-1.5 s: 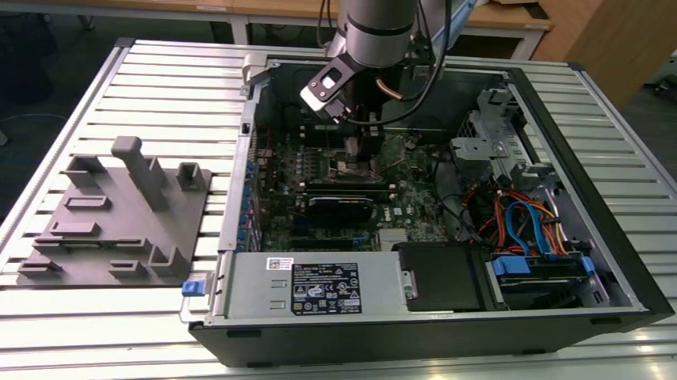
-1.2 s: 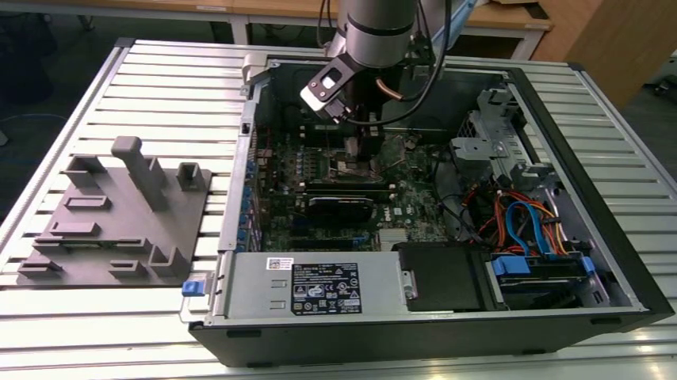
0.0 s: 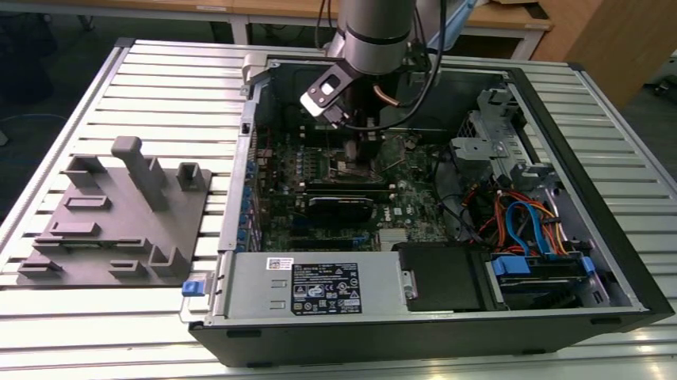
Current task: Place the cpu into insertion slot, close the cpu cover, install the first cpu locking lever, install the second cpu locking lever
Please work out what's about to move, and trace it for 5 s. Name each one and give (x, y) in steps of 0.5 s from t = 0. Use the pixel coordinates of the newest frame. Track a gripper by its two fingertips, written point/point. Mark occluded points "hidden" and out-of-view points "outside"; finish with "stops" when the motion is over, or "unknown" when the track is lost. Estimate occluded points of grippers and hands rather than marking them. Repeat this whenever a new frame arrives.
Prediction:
cpu chip: (359, 149) (358, 152) (357, 155) (355, 157) (355, 159) stops
gripper: (360, 171)/(357, 151) (359, 174)/(356, 153) (356, 176)/(354, 156) (355, 178)/(353, 158) (354, 180)/(352, 161) stops

